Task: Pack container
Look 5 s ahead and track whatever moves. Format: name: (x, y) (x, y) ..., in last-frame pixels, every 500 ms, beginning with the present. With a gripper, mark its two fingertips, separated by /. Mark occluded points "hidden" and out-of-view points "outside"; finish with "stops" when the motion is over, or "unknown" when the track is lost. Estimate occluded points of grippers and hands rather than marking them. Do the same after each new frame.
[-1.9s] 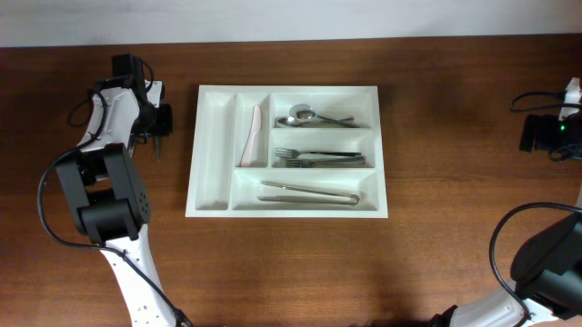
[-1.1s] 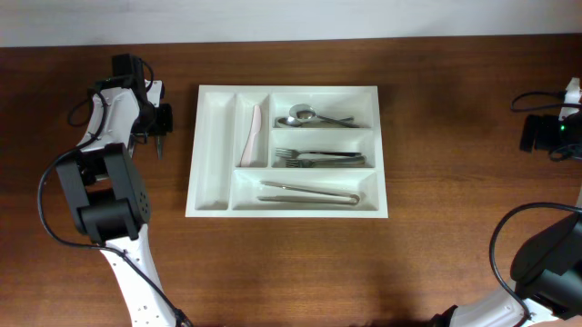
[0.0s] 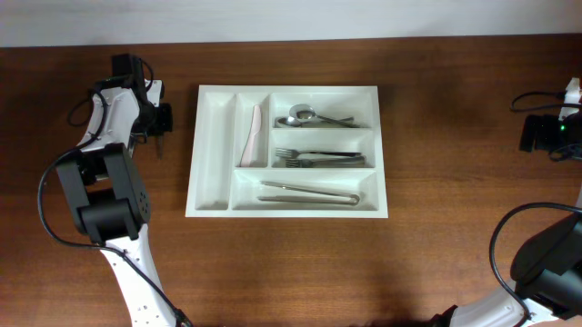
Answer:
small metal teaspoon: (159, 134) (158, 134) (149, 117) (191, 113) (213, 122) (220, 133) (228, 144) (224, 148) stops
robot's left gripper: (160, 131)/(162, 131) (161, 132)/(161, 132) (155, 108)/(155, 108) (195, 107)/(195, 107) (216, 118)/(216, 118) (224, 126)/(224, 126) (225, 137)/(227, 137) (216, 132)/(235, 132) (176, 83)/(206, 81) (97, 103)/(132, 97) (106, 146)/(142, 141)

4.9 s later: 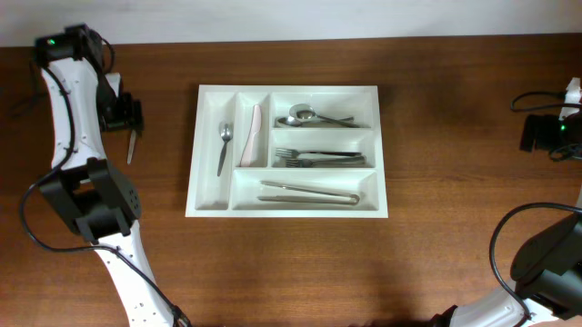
robot's left gripper: (104, 141)/(140, 134) (101, 125)/(141, 125) (113, 130)/(151, 131) (113, 128)/(152, 128) (120, 134)/(157, 132) (120, 134)/(157, 130) (120, 133)/(157, 129) (121, 132)/(155, 130) (120, 133)/(154, 130) stops

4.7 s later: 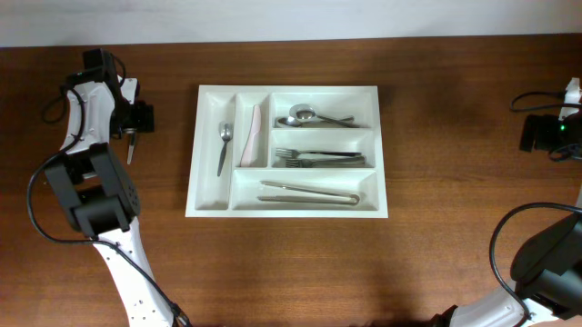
small metal teaspoon: (133, 138) (133, 138) (133, 138) (133, 138) (132, 138) (130, 138) (132, 137) (133, 137) (135, 136) (136, 137) (129, 117)
robot's left gripper: (121, 131)/(151, 129) (119, 133)/(149, 129) (120, 134)/(149, 130) (122, 133)/(146, 130) (128, 130)/(140, 129) (131, 130)/(138, 130) (134, 131)/(136, 130) (134, 131)/(136, 130) (137, 129)/(138, 129) (138, 132)/(140, 132) (134, 108)/(136, 108)

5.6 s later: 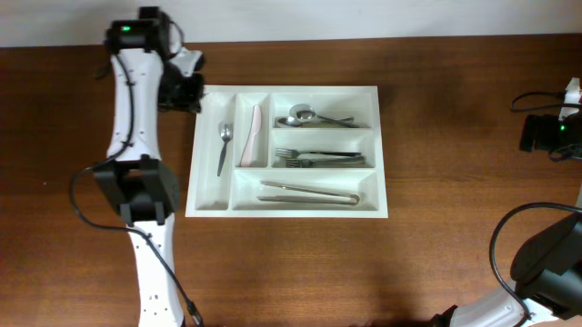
small metal teaspoon: (190, 115) (211, 119) (213, 128) (215, 133) stops
robot's left gripper: (200, 111)/(202, 111) (215, 113)/(217, 112) (214, 110)/(217, 110) (204, 90)/(224, 88) (174, 58)/(202, 57) (145, 57)/(180, 59) (155, 166)/(190, 166) (173, 206)/(224, 208) (171, 207)/(221, 205) (169, 190)/(218, 188) (150, 214)/(197, 206)

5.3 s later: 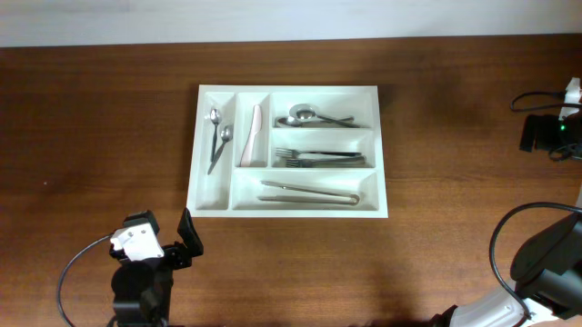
robot's right gripper: (525, 144)/(575, 154) (525, 144)/(575, 154) (525, 144)/(575, 154) (525, 144)/(575, 154) (525, 144)/(575, 154) (525, 144)/(575, 154) (525, 144)/(575, 154) (525, 144)/(575, 154) (528, 134)/(579, 144) (530, 42)/outside outside

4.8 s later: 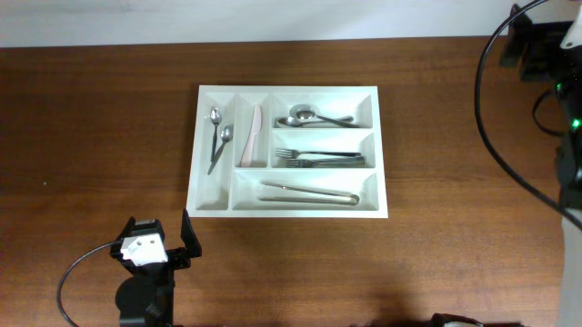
robot's right gripper: (513, 7)/outside (506, 42)/outside (471, 143)/(550, 131) (449, 183)/(519, 169) (440, 188)/(503, 178) (436, 189)/(497, 182) (426, 190)/(482, 182) (414, 194)/(464, 188) (408, 202)/(454, 197) stops

